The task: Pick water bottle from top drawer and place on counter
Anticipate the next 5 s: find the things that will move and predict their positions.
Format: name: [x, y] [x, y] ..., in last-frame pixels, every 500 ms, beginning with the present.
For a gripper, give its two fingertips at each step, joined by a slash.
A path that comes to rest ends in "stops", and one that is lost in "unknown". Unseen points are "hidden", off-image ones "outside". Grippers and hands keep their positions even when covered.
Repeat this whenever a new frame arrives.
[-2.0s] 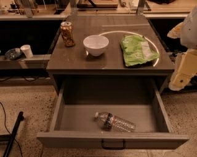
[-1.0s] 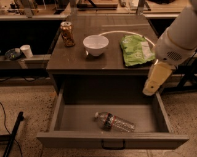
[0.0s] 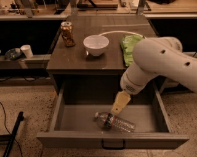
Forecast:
clear plastic water bottle: [115, 122] [115, 122] [115, 122] [115, 122] [115, 121] [120, 107] [129, 87] [129, 84] [127, 73] [117, 56] [103, 42]
robot gripper with yellow fingers: [115, 113]/[123, 82] [111, 120]/[120, 91] [108, 128]/[117, 100] [107, 130]/[114, 108] [106, 126]/[111, 114] [111, 111]/[116, 99] [119, 90]/[121, 77] [119, 87]/[121, 73] [119, 76]/[119, 61] [110, 59]/[112, 42] [98, 45]/[101, 27]

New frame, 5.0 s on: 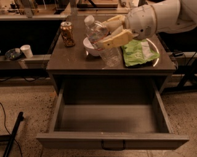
clear plastic water bottle: [103, 42] [95, 35] [96, 36] [104, 39] [109, 42] [113, 44] [112, 43] [113, 43] [112, 42] [111, 42] [108, 45]
robot gripper with yellow fingers: [98, 45]/[101, 27] [92, 37]/[96, 20] [94, 39]/[98, 21] [101, 43]/[108, 26] [105, 46]/[113, 28] [108, 47]/[116, 30] [107, 47]/[116, 29] [108, 47]/[117, 29] [108, 46]/[116, 29] [106, 45]/[115, 30] [103, 46]/[112, 34]

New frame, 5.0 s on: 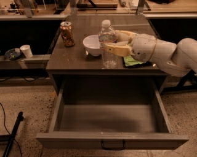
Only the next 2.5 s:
clear plastic water bottle: [108, 45] [110, 45] [112, 45] [114, 45] [114, 44] [115, 43]
robot gripper with yellow fingers: [103, 46]/[112, 34] [105, 46]/[114, 35] [107, 45]/[116, 36] [108, 45]/[117, 36] [109, 45]/[118, 35] [109, 44]/[119, 32]

